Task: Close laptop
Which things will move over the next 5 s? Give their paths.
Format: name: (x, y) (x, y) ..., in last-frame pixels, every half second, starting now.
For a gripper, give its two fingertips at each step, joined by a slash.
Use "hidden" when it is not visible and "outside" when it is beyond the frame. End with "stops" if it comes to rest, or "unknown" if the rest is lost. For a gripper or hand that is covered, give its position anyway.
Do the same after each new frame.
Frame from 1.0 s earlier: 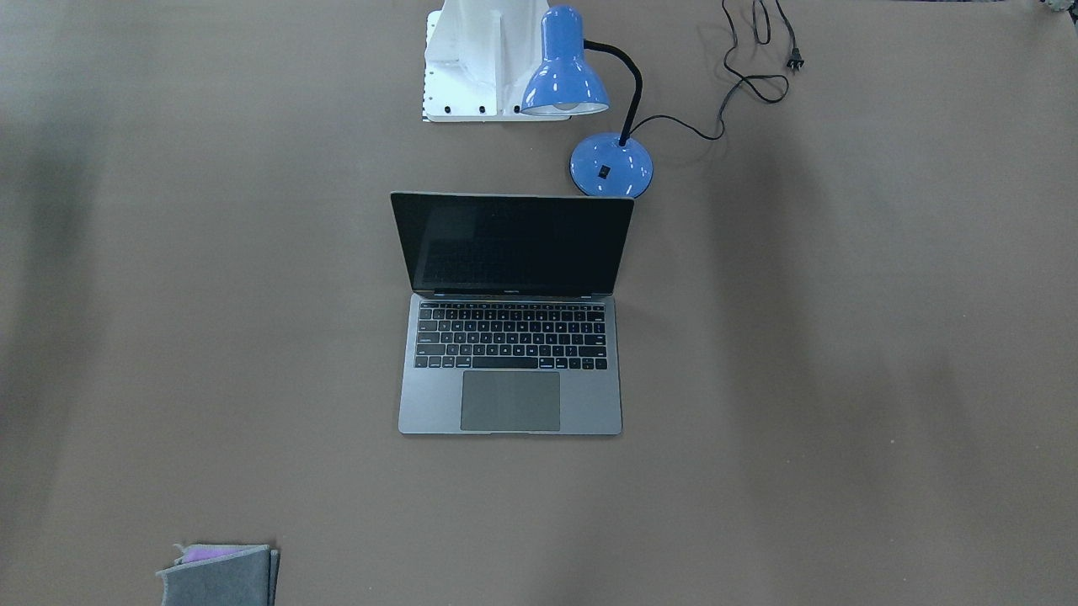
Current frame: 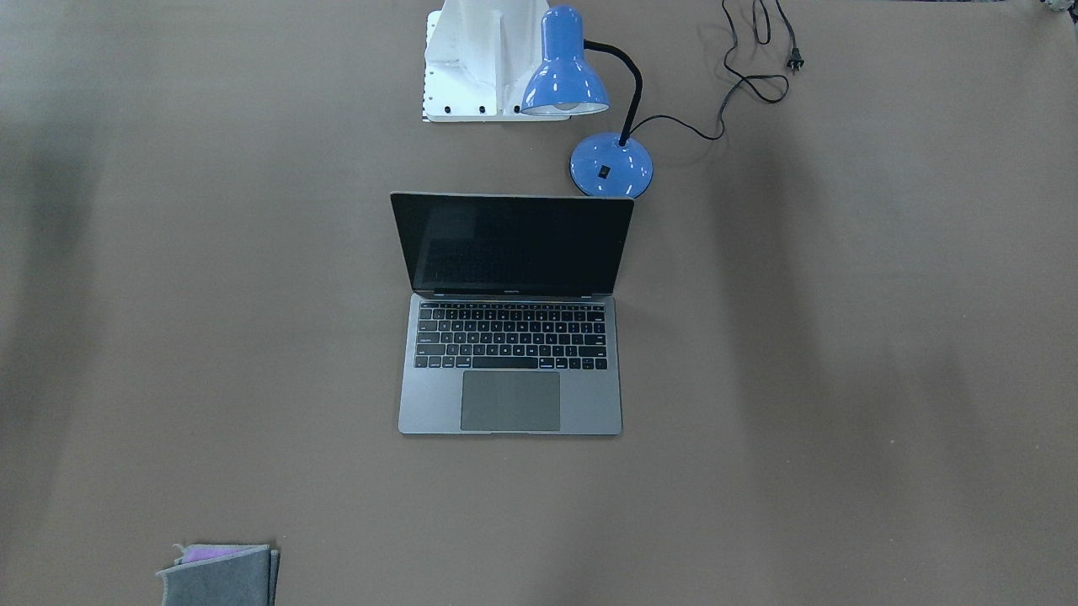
robot's left gripper: outside outside outside outside/(1076, 213) outside/(1028, 216) (927, 211)/(889, 207) (750, 186)/(750, 186) (662, 178)/(662, 178) (631, 177)/(631, 177) (610, 188)/(610, 188) (605, 201)/(605, 201)
robot's right gripper: outside outside outside outside outside (176, 219)/(138, 227) (294, 168)/(294, 168) (386, 156)/(386, 156) (412, 169)/(412, 169) (412, 191)/(412, 191) (412, 207)/(412, 207)

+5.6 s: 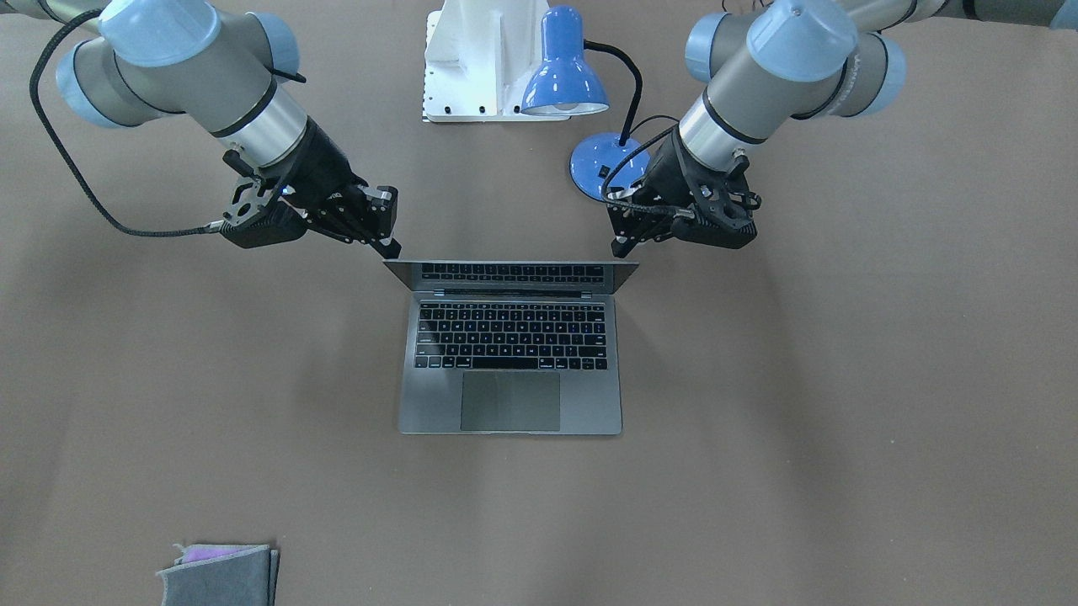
robot's left gripper: (615, 255)/(615, 255) (608, 335)/(608, 335) (607, 402)/(607, 402) (603, 420)/(603, 420) (597, 425)/(597, 425) (711, 399)/(668, 397) (980, 310)/(911, 295) outside outside outside outside
robot's right gripper: (399, 257)/(399, 257) (409, 326)/(409, 326) (428, 406)/(428, 406) (435, 432)/(435, 432) (440, 426)/(440, 426) (355, 425)/(337, 423) (92, 354)/(31, 359) outside outside outside outside

